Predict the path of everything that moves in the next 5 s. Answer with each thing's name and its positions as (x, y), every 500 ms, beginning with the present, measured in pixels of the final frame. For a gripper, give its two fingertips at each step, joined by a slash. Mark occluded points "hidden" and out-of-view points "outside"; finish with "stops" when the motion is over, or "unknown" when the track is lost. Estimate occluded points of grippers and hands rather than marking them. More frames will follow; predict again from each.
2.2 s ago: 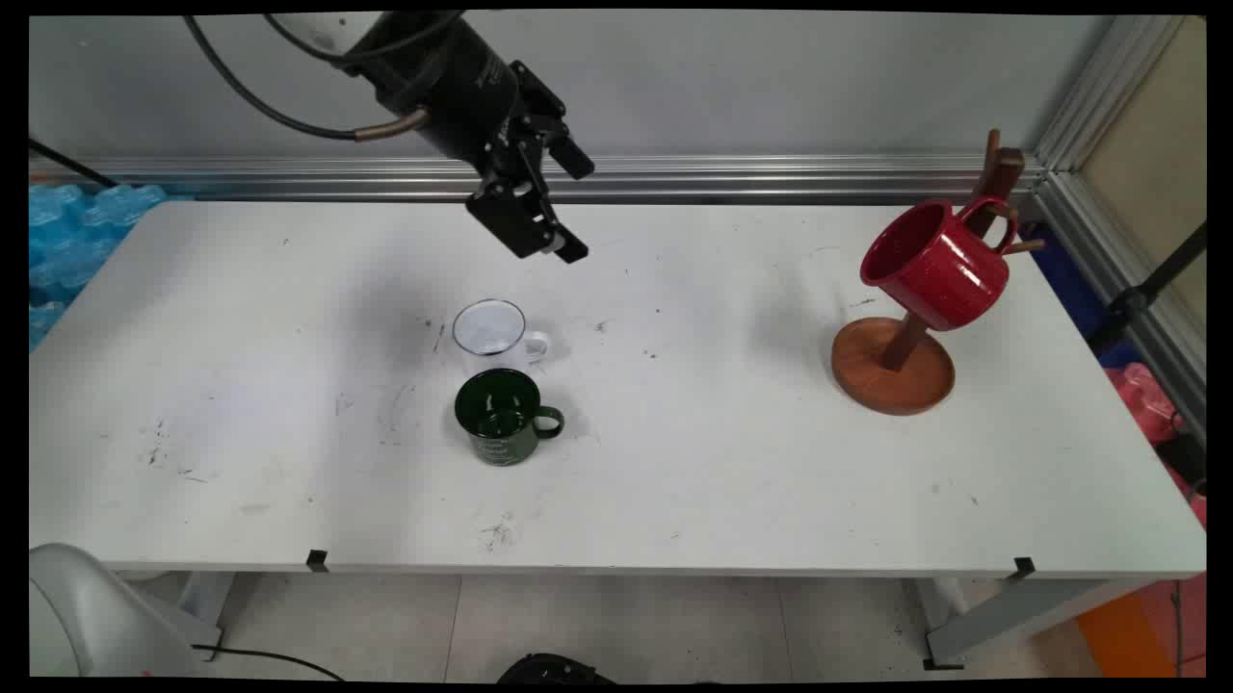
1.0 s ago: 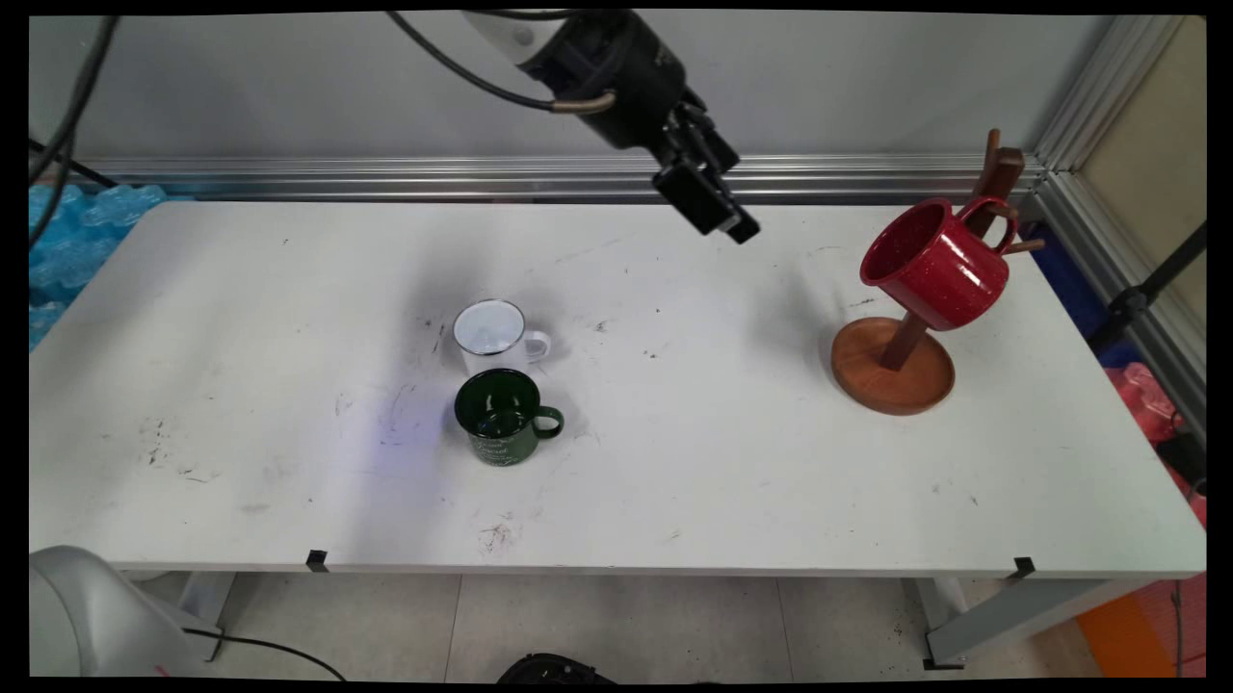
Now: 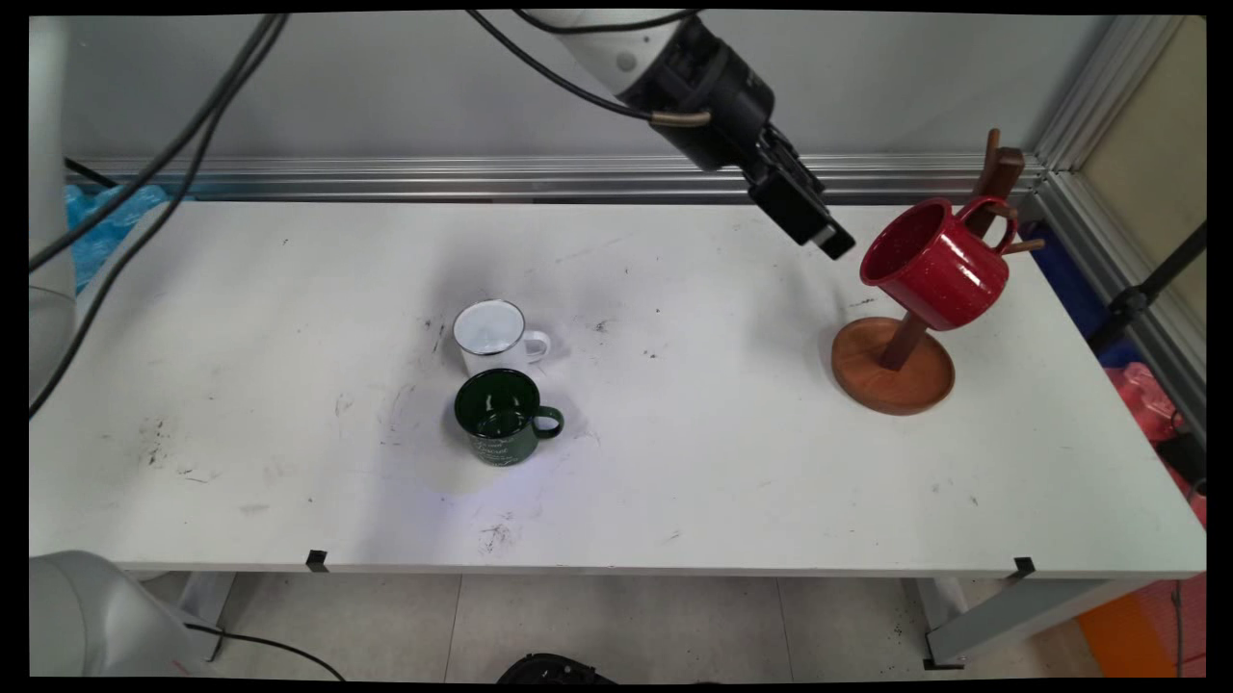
red mug: (938, 264) (938, 264) (938, 264) (938, 264) (938, 264) (943, 263) (952, 262) (968, 254) (977, 256) (961, 246) (932, 234)
robot gripper: (842, 248)/(821, 204) (875, 265)/(854, 219) (908, 282)/(887, 235) (931, 292)/(909, 243) (949, 296)/(924, 248) (958, 298)/(937, 258) (961, 298)/(948, 271) (975, 291)/(962, 266) (983, 296)/(969, 270) (967, 288)/(955, 261) (937, 277)/(926, 250)

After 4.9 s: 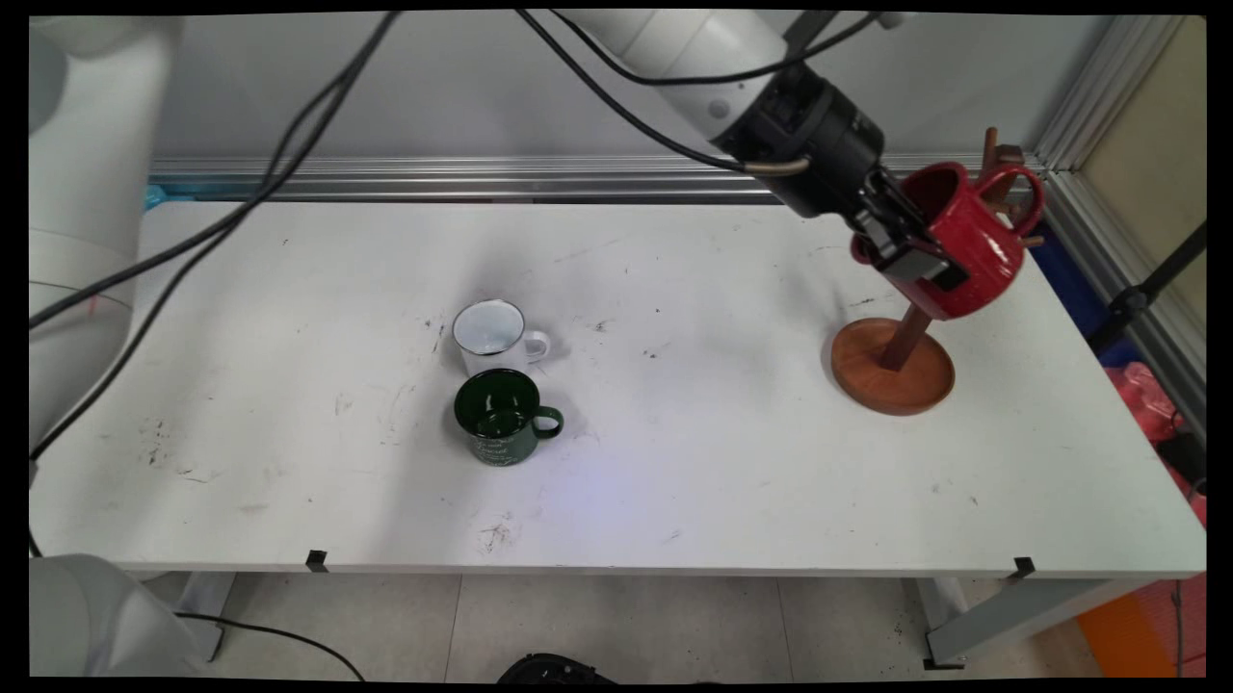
red mug: (950, 239) (881, 222) (799, 204) (734, 190) (689, 187) (654, 191) (618, 194) (605, 221) (591, 248) (580, 272) (580, 281)
robot gripper: (956, 281)/(944, 254) (887, 266)/(877, 240) (807, 248)/(801, 223) (741, 234)/(736, 210) (691, 230)/(688, 208) (650, 231)/(649, 211) (609, 233)/(609, 214) (593, 258)/(594, 239) (577, 282)/(579, 265) (564, 304)/(566, 287) (564, 312)/(566, 294)

